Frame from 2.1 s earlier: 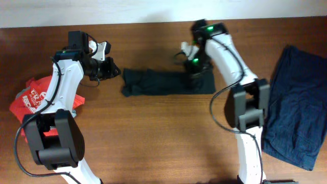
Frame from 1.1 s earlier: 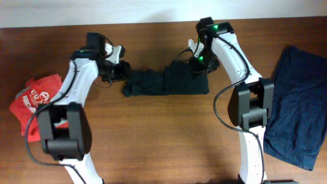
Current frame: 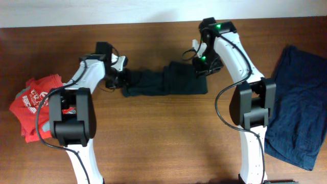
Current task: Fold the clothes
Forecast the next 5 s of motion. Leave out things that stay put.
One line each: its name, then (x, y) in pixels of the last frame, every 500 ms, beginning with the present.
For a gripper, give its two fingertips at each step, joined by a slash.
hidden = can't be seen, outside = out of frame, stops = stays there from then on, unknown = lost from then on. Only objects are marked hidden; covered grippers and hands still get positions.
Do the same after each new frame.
dark green garment: (168, 81) (139, 75) (150, 76) (152, 77) (152, 77) (152, 76) (152, 74) (152, 73) (152, 72) (154, 72) (142, 74)
robot's left gripper: (131, 85)/(131, 85) (110, 69)/(110, 69) (153, 68)/(154, 68) (160, 72)/(166, 73) (157, 63)/(160, 64) (165, 72)/(167, 72) (172, 81)/(178, 80) (163, 56)/(175, 59) (126, 61)/(143, 60) (140, 71)/(150, 69) (137, 73)/(138, 73)
robot's right gripper: (198, 77)/(207, 74) (222, 75)/(232, 75) (223, 76)/(232, 76) (223, 76)/(232, 76) (223, 76)/(232, 76) (223, 77)/(232, 77) stops

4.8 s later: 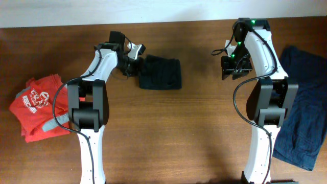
dark green garment: (160, 73) (114, 75) (85, 83) (64, 93) (58, 80) (47, 94) (42, 101) (40, 102) stops
robot's left gripper: (149, 73)/(150, 72) (105, 60)/(107, 60) (55, 80)/(58, 79) (54, 90)/(56, 89) (50, 75)/(52, 75) (34, 100)/(37, 98) (16, 115)/(30, 106) (10, 116)/(25, 104) (28, 83)/(41, 78) (43, 102)/(48, 98) (42, 100)/(47, 97)
robot's right gripper: (223, 79)/(233, 79) (226, 80)/(236, 80) (239, 74)/(250, 75) stops

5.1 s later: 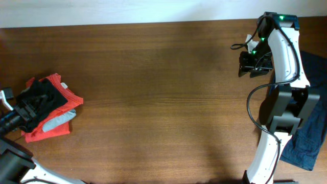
robot's left gripper: (42, 100)/(47, 96) (45, 70)/(67, 74) (90, 54)/(116, 59) (90, 72)/(116, 74) (89, 82)/(115, 85) (86, 89)/(113, 93) stops
robot's right gripper: (239, 76)/(250, 76) (245, 67)/(258, 68) (231, 59)/(253, 61) (236, 52)/(264, 52) (231, 91)/(258, 90) (226, 106)/(251, 106) (225, 107)/(250, 107) (243, 110)/(274, 110) (243, 112)/(275, 109) (221, 115)/(247, 107) (220, 116)/(246, 108)

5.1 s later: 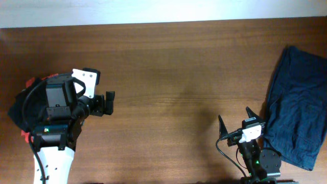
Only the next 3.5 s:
robot's left gripper: (86, 90)/(114, 94) (88, 90)/(115, 94) (82, 107)/(112, 112) (87, 108)/(117, 113) (84, 112)/(114, 115) (87, 116)/(115, 118) stops

